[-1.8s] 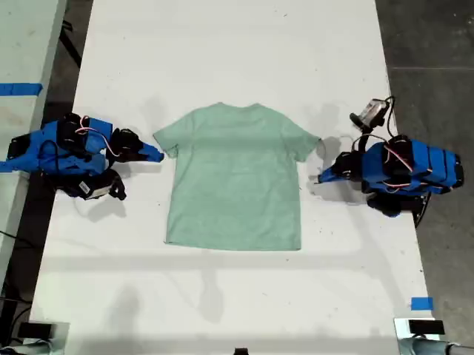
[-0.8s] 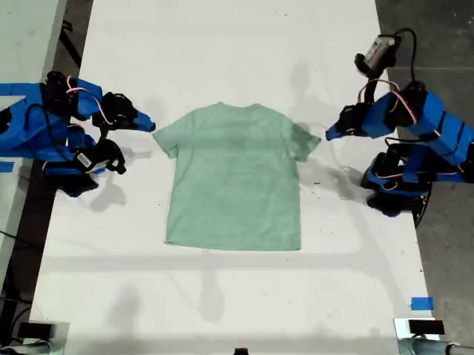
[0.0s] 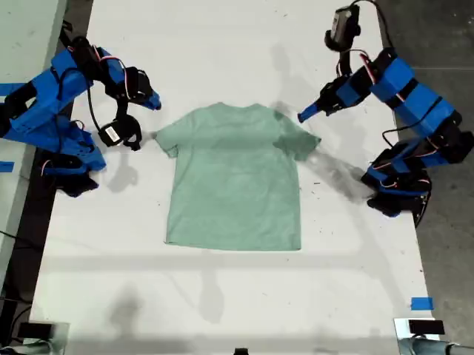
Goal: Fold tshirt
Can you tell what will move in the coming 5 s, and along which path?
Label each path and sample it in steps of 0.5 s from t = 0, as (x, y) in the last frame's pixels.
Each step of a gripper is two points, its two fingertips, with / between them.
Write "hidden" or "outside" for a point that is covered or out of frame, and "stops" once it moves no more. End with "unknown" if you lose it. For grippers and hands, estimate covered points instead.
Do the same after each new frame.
green t-shirt: (236, 176) (236, 176) (238, 175) (243, 174) (241, 174) (238, 175) (236, 176) (236, 176) (236, 176) (234, 175) (225, 170)
robot's left gripper: (154, 105)/(155, 105) (154, 107)/(156, 107) (154, 109)/(156, 109) (154, 111)/(155, 110) (154, 111)/(156, 111) (152, 114)/(154, 113) (152, 115)/(154, 115) (153, 116)/(163, 115) (154, 112)/(172, 111) (165, 130)/(183, 131) (167, 127)/(167, 127)
robot's right gripper: (327, 111)/(308, 115) (325, 123)/(306, 129) (322, 135)/(306, 140) (321, 131)/(320, 131) (291, 110)/(291, 110) (255, 132)/(255, 132) (231, 147)/(219, 151) (262, 131)/(251, 136) (294, 124)/(283, 128) (304, 126)/(293, 131) (312, 127)/(301, 131)

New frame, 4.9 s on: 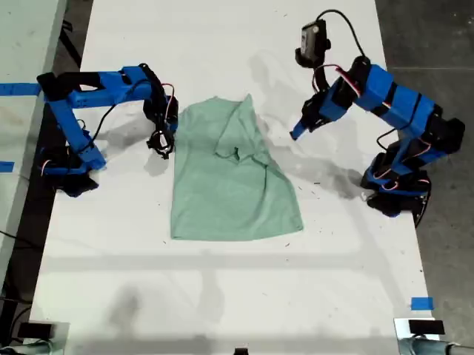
green t-shirt: (228, 172) (215, 163) (220, 166) (224, 166) (225, 166) (225, 166) (225, 166) (225, 166) (227, 167) (234, 169) (237, 171)
robot's left gripper: (167, 128)/(168, 128) (159, 108)/(159, 108) (210, 109)/(211, 109) (219, 111)/(233, 112) (198, 110)/(215, 111) (167, 153)/(183, 153) (155, 174)/(169, 173) (156, 180)/(170, 180) stops
robot's right gripper: (310, 127)/(299, 132) (319, 128)/(308, 132) (321, 129)/(310, 132) (322, 130)/(311, 133) (318, 137)/(304, 142) (309, 159)/(293, 168) (294, 185)/(278, 195) (291, 195)/(277, 201) (292, 202)/(281, 207) (303, 204)/(302, 205) (269, 207)/(269, 207)

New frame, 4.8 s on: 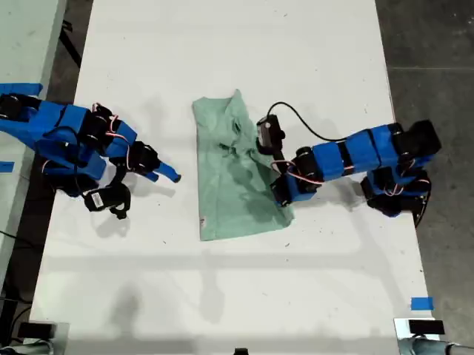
green t-shirt: (238, 171) (235, 172) (231, 173) stops
robot's left gripper: (157, 180)/(171, 180) (157, 180)/(171, 180) (166, 187)/(180, 188) (178, 215)/(193, 218) (187, 222)/(202, 226) (190, 224)/(196, 225) (182, 213)/(182, 213) (210, 218)/(220, 220) (190, 213)/(208, 218) (187, 231)/(204, 233) (192, 230)/(210, 232)
robot's right gripper: (286, 202)/(285, 202) (270, 216)/(265, 219) (277, 206)/(262, 216) (286, 180)/(271, 189) (289, 176)/(274, 186) (296, 176)/(282, 185) (298, 179)/(283, 187) (301, 184)/(286, 191) (294, 192)/(281, 199) (267, 222)/(251, 231) (268, 227)/(251, 236)

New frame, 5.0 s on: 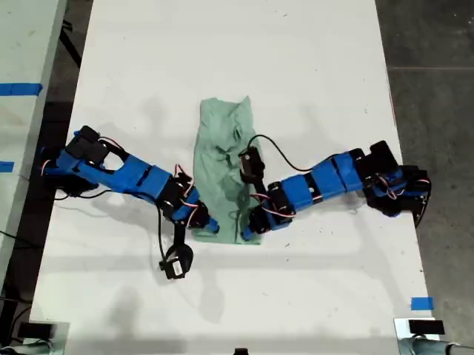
green t-shirt: (228, 172) (226, 173) (222, 185) (219, 188) (219, 175) (217, 165) (212, 160) stops
robot's left gripper: (192, 230)/(210, 232) (193, 232)/(205, 235) (194, 248)/(195, 249) (186, 263)/(187, 264) (206, 198)/(206, 198) (192, 158)/(192, 158) (177, 135)/(194, 132) (159, 126)/(173, 120) (161, 185)/(161, 185) (162, 192)/(162, 192) (157, 177)/(157, 177)
robot's right gripper: (268, 227)/(251, 236) (259, 228)/(245, 236) (255, 230)/(254, 230) (256, 242)/(255, 243) (239, 189)/(238, 190) (231, 163)/(230, 163) (237, 137)/(223, 142) (278, 119)/(262, 123) (262, 196)/(262, 196) (240, 198)/(240, 198) (231, 167)/(231, 167)

